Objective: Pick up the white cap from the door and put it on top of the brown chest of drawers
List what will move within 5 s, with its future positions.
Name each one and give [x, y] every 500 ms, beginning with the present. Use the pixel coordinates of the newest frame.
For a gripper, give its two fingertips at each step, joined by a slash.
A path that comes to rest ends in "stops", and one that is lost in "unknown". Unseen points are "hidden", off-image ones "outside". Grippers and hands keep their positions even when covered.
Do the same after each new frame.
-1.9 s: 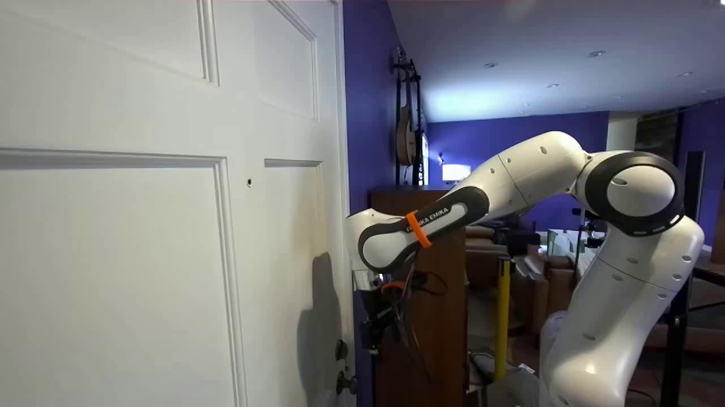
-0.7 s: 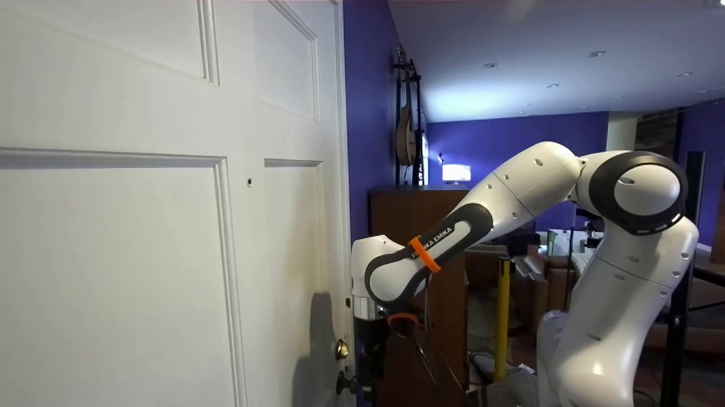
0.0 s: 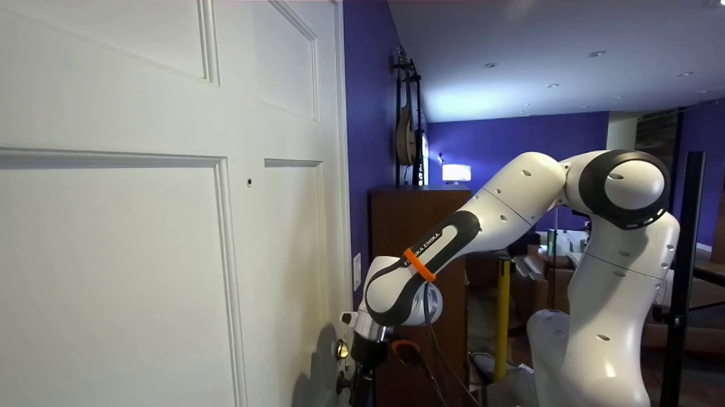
gripper: [352, 405]/outside outside outside outside outside outside outside outside outside outside [296, 400]/[297, 401]

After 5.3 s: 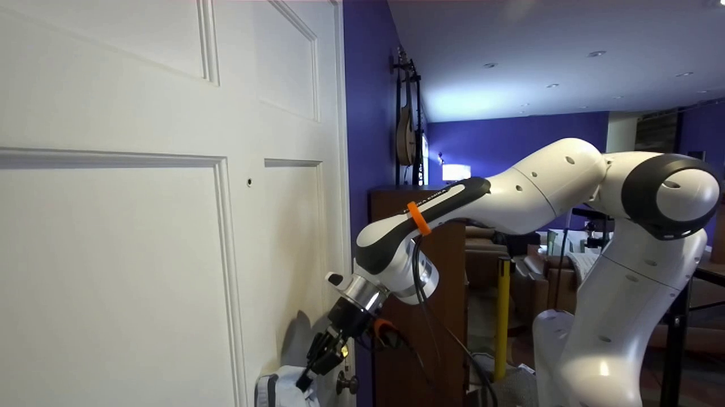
white cap: [290, 402] [298, 388] [301, 387] [313, 359] [323, 318] [356, 273] [364, 270] [376, 249] [412, 212] [426, 201] [424, 197]
gripper: [300, 387]/[300, 388] [305, 359]/[305, 360] [308, 358]/[308, 358] [317, 326]/[316, 326] [332, 289]/[332, 289] [365, 245]/[365, 245] [372, 243]/[371, 243] [385, 224]/[384, 223] [419, 184]/[418, 183] [428, 175]/[428, 174] [428, 170]/[427, 169]

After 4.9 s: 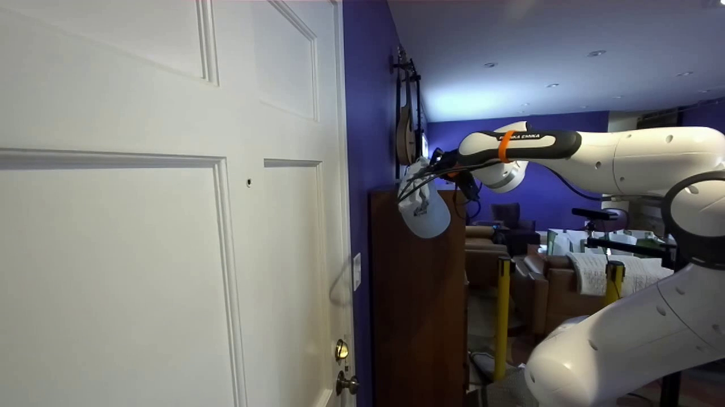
white cap: [424, 199] [429, 181] [436, 169] [440, 168] [440, 171] [441, 175] [442, 176] [441, 178] stops
gripper: [427, 173]/[426, 172] [435, 152]/[435, 151] [443, 141]/[442, 140] [444, 141]/[444, 140] [445, 147]/[445, 146] [445, 152]/[444, 151] [448, 160]/[448, 159] [450, 165]/[448, 160] [454, 164]/[448, 150] [464, 166]/[452, 151] [466, 169]/[449, 157]

